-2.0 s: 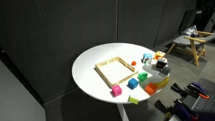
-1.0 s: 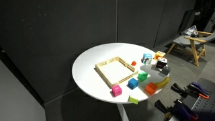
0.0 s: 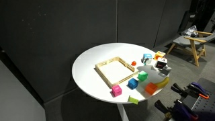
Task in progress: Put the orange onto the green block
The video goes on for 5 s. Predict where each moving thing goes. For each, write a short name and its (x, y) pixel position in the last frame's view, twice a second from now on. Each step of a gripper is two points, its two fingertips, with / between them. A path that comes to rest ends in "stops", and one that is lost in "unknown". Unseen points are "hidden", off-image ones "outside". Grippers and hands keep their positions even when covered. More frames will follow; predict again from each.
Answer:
gripper: (198, 19)/(193, 22) (185, 28)/(181, 32) (180, 37)/(176, 42) (172, 43)/(169, 49) (165, 50)/(162, 57) (165, 51)/(162, 57) (162, 56)/(159, 62) (162, 62)/(158, 70) (162, 69)/(157, 76) (160, 74)/(155, 81) (158, 78)/(153, 85)

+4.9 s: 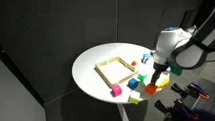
gripper: (158, 78)/(153, 85) (157, 80)/(153, 88) (158, 82)/(153, 89) (156, 84)/(153, 89) (154, 84)/(153, 86) (153, 83)/(152, 84) (153, 80)/(152, 82) (155, 77)/(151, 83) (156, 76)/(151, 83) (157, 78)/(153, 85) (156, 78)/(152, 86)

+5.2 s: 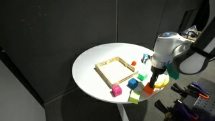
orange block: (149, 88) (149, 88) (149, 88) (149, 87) (150, 86) (150, 85) (151, 78) (152, 72) (151, 67) (149, 67) (147, 68)
gripper: (155, 79)/(151, 87) (154, 80)/(150, 88) (154, 81)/(149, 89) (153, 82)/(150, 89) (152, 84)/(150, 88) (153, 81)/(150, 85) (153, 75)/(151, 79) (156, 68)/(152, 72) (155, 64)/(150, 67) (152, 64)/(148, 66) (151, 65)/(146, 68)

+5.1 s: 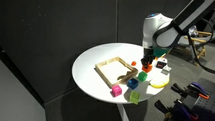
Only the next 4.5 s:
gripper: (150, 65)/(146, 68) (150, 67)/(146, 70) (148, 68)/(144, 71) (148, 69)/(144, 72) (150, 66)/(142, 72) (151, 65)/(144, 71) (154, 64)/(147, 69) (158, 58)/(151, 63) (166, 53)/(159, 58) (175, 50)/(168, 55)

